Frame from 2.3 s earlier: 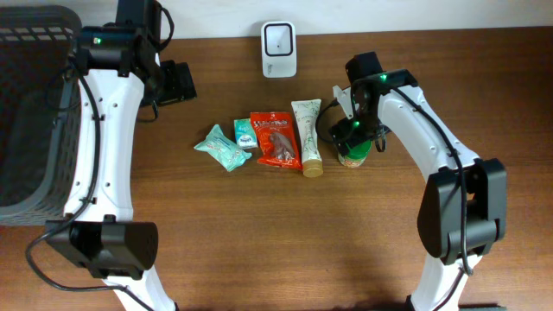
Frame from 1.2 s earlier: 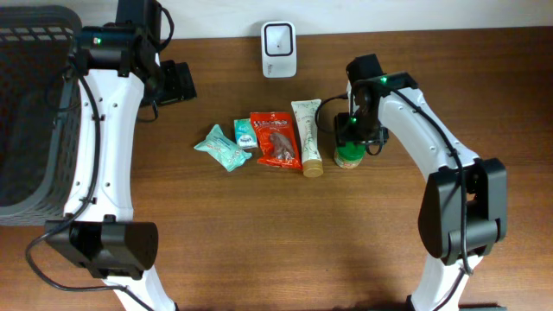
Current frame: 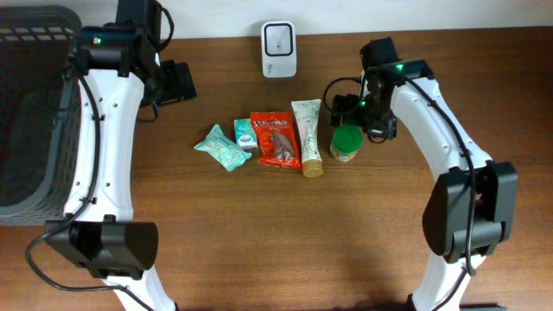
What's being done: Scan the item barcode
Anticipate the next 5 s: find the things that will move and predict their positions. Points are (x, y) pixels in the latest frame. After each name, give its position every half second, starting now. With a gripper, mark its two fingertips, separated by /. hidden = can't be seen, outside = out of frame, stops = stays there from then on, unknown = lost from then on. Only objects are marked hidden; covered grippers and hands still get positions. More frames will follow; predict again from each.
green-lidded jar: (346, 143) (347, 142) (349, 137) (351, 134) hidden (348, 37) (475, 86) (534, 134) hidden (536, 132) (536, 132)
white tube with gold cap: (308, 137) (308, 137) (308, 137) (308, 137) (308, 137) (308, 137) (308, 137) (308, 137) (309, 137) (311, 136) (288, 56)
robot's right gripper: (333, 125)/(370, 133) (326, 134)/(362, 144) (337, 141)/(361, 144) (335, 82)/(359, 79) (289, 32)/(309, 20) (299, 33)/(320, 23) (464, 90)/(490, 93) (532, 112)/outside (342, 86)/(365, 89) (309, 144)/(312, 143) (280, 35)/(281, 35)

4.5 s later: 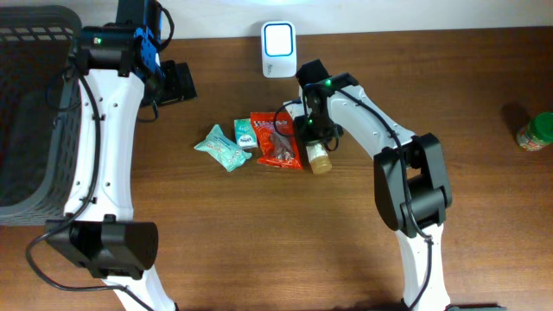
green-lidded jar: (536, 132) (536, 132) (536, 132) (536, 132) hidden hidden hidden (547, 139) stops
white tube with gold cap: (311, 136) (288, 56) (355, 51) (480, 115) (519, 138) stops
red snack bag: (276, 140) (276, 140) (276, 140) (276, 140) (276, 140) (276, 140) (275, 141) (273, 127) (271, 58) (270, 17) (284, 12)
robot's right gripper: (309, 144)/(312, 143) (280, 35)/(281, 35) (328, 50)/(329, 50) (487, 126)/(488, 126) (517, 147)/(536, 157) (390, 75)/(422, 85) (263, 148)/(298, 143) (277, 143)/(277, 143) (283, 74)/(283, 74) (280, 24)/(280, 24) (295, 23)/(295, 23)

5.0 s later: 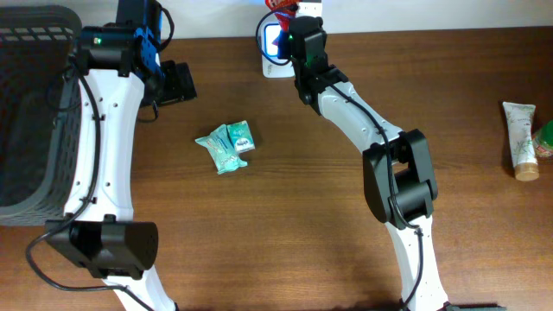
red snack bag: (284, 12) (350, 53) (415, 94) (480, 135) (494, 143) stops
small teal tissue pack: (241, 136) (241, 136) (241, 136) (241, 136) (241, 136) (241, 136) (240, 138) (239, 140) (276, 127) (303, 117) hidden
robot's right gripper: (295, 23)/(295, 23) (319, 24)/(319, 24) (443, 99)/(443, 99) (485, 140)/(487, 141) (450, 94)/(477, 108) (266, 119)/(296, 118) (239, 128)/(259, 130) (242, 144)/(242, 144) (273, 144)/(273, 144) (305, 67)/(305, 67) (288, 42)/(288, 42)

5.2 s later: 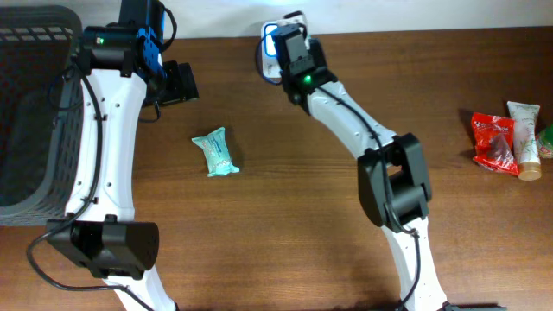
mint green wipes packet: (216, 152) (216, 152) (216, 152) (216, 152) (216, 152) (216, 152) (218, 153) (253, 159) (289, 161) (287, 158) (278, 146)
robot's right gripper: (308, 45)/(308, 45) (457, 95)/(457, 95) (533, 138)/(533, 139) (461, 111)/(493, 127) (333, 114)/(366, 119) (223, 138)/(257, 139) (213, 160)/(236, 163) (272, 162)/(273, 162) (279, 160)/(306, 150) (283, 169)/(304, 159) (272, 153)/(280, 153)

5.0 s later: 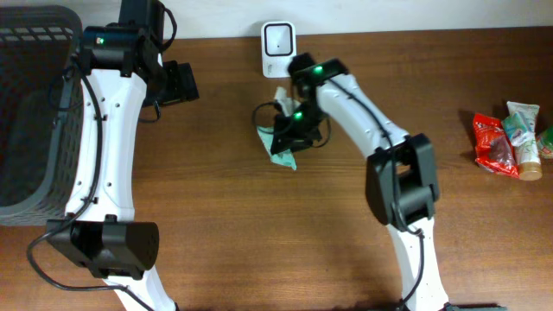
mint green wipes packet: (278, 146) (311, 157) (310, 157) (327, 149) (350, 146) (344, 160) (340, 159) (334, 158) (319, 151) (318, 146) (318, 147)
robot's right gripper: (272, 153)/(280, 153) (312, 151)/(337, 154) (316, 150)/(338, 159) (311, 156)/(312, 156) (377, 140)/(377, 140) (302, 158)/(336, 153) (350, 143)/(379, 148) (335, 158)/(336, 158) (305, 143)/(330, 138) (333, 126)/(361, 125) (316, 144)/(334, 145)

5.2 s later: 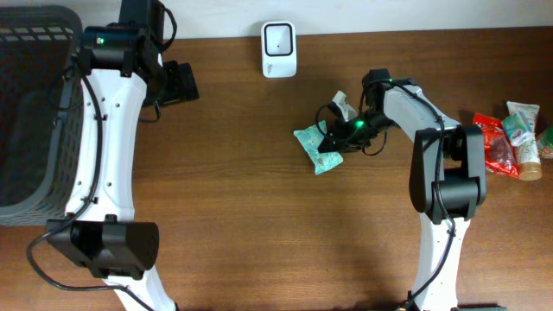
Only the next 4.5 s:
mint green wipes packet: (318, 147) (359, 129) hidden (330, 147) (316, 107) (295, 49) (282, 25) (378, 68) (472, 105) (488, 108)
robot's right gripper: (321, 150)/(326, 151) (362, 125)/(362, 125) (306, 155)/(328, 148) (327, 136)/(354, 128) (324, 143)/(324, 143) (294, 30)/(294, 30) (280, 29)/(281, 29) (371, 54)/(371, 54) (509, 93)/(515, 96) (484, 95)/(522, 118)

